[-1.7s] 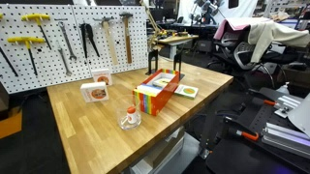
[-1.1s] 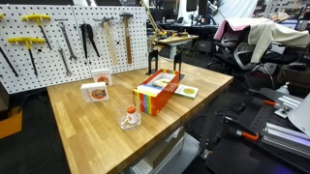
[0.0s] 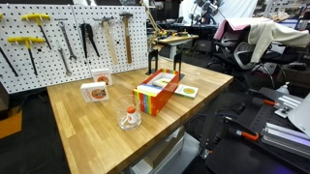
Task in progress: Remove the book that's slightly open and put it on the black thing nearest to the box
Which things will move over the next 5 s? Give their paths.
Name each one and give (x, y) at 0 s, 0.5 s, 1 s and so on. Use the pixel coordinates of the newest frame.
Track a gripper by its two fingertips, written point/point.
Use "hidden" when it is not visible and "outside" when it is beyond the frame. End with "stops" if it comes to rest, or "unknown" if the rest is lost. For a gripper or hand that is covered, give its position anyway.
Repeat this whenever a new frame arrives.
gripper: (173, 19)/(161, 20) (136, 29)/(123, 34) (125, 30)/(111, 35) (123, 29)/(108, 34) (108, 40)/(93, 47) (101, 48)/(89, 57) (100, 47)/(88, 56) (100, 54)/(90, 63) (95, 64)/(87, 74) (94, 69)/(87, 79) (99, 75)/(92, 86)

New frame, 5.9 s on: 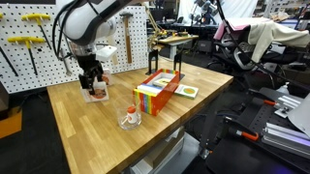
white board book with orange circle: (95, 92) (96, 91) (97, 89) (95, 78) (93, 57) (97, 39) (108, 32) (113, 32) (132, 30) (149, 30) (152, 32)
gripper: (101, 84)/(94, 94) (101, 86)/(97, 91) (99, 86)/(97, 87) (96, 75)/(94, 76) (96, 55)/(94, 56) (100, 32)/(97, 33) (112, 29)/(110, 29) (116, 32)/(114, 32) (131, 25)/(129, 25) (149, 27)/(147, 28) (149, 28)/(147, 29)

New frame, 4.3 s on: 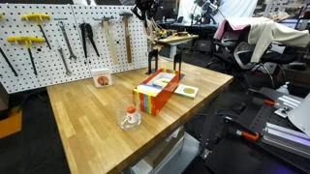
white board book with orange circle: (148, 29) (150, 31) (155, 33) (162, 33) (163, 33) (165, 33) (166, 34) (168, 38) (167, 44) (164, 50) (163, 54)
gripper: (148, 26)/(146, 27) (149, 27)/(147, 28) (155, 31)/(153, 32) (163, 32)/(161, 33) (166, 30)/(164, 32) (166, 30)/(164, 32) (166, 32)/(164, 33) (170, 38)/(168, 39) (168, 43)/(166, 44) (164, 48)/(162, 49) (164, 52)/(161, 53)

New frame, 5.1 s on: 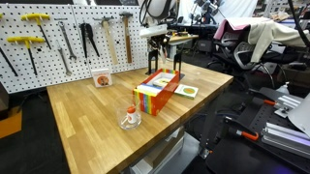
white board book with orange circle: (163, 54) (163, 55) (163, 58) (163, 62) (162, 64) (162, 64) (162, 64) (162, 65) stops
gripper: (164, 52)/(162, 53) (164, 52)/(161, 53) (165, 58)/(163, 58) (163, 64)/(161, 64) (162, 66)/(160, 66) (162, 66)/(160, 66) (162, 66)/(160, 66) (164, 66)/(159, 66) (167, 66)/(156, 66) stops

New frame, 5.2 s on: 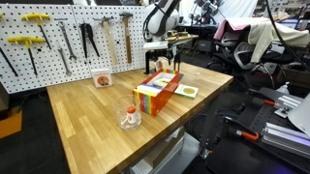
white board book with orange circle: (159, 66) (159, 66) (158, 66) (159, 66) (160, 65) (162, 65) (164, 65) stops
gripper: (169, 65)/(157, 65) (169, 64)/(157, 64) (168, 63)/(156, 63) (166, 64)/(158, 64) (163, 65)/(161, 65) (162, 64)/(160, 63) (165, 63)/(163, 63) (169, 66)/(167, 66) stops

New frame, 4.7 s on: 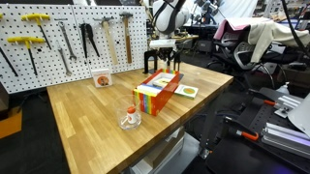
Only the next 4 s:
gripper: (169, 65)/(167, 65) (168, 65)/(166, 65) (169, 65)/(167, 65) (172, 65)/(163, 65) (174, 64)/(161, 64) (174, 64)/(161, 64) (172, 60)/(159, 60) (172, 53)/(159, 53) (173, 29)/(159, 30)

